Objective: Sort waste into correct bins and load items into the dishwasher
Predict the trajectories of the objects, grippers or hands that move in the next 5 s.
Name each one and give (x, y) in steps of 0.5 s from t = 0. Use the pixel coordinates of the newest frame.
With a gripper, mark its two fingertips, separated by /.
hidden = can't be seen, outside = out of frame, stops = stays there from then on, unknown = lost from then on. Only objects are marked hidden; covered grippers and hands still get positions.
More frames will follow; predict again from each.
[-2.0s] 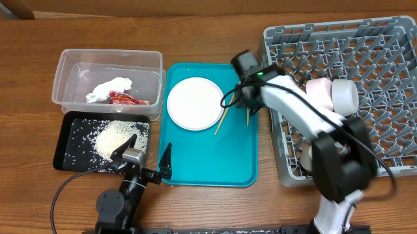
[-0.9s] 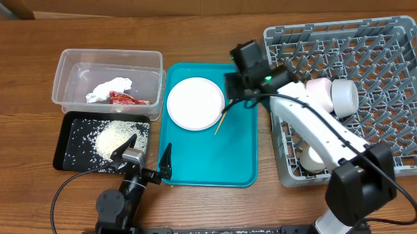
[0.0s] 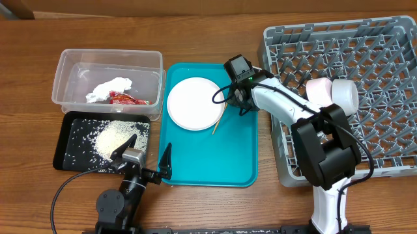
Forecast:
wooden chopstick: (226, 103) (226, 103) (226, 103) (226, 103) (237, 100) (264, 90) (285, 85) (281, 96) stops
white round plate: (195, 103) (195, 103) (195, 103) (195, 103) (195, 103) (195, 103) (195, 103) (195, 103) (195, 103) (199, 105) (296, 30)
robot's right gripper: (239, 100)/(247, 102) (232, 92)/(241, 95) (240, 101)/(244, 102) (228, 83)/(242, 85) (239, 99)/(240, 99) (245, 83)/(245, 83) (279, 75)/(282, 74) (230, 90)/(241, 87) (226, 110)/(233, 110) (231, 99)/(231, 99) (336, 39)/(336, 39)

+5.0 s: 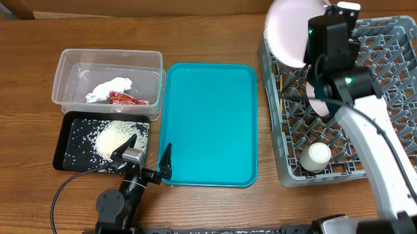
white round plate: (296, 30) (308, 43) (306, 48) (304, 51) stops
robot's right gripper: (336, 39)/(336, 39) (343, 50)/(343, 50) (324, 52)/(331, 52) (283, 56)/(312, 54) (252, 109)/(287, 91) (304, 117)/(350, 102) (313, 125)/(356, 120) (298, 139)/(335, 132) (291, 135)/(325, 129) stops

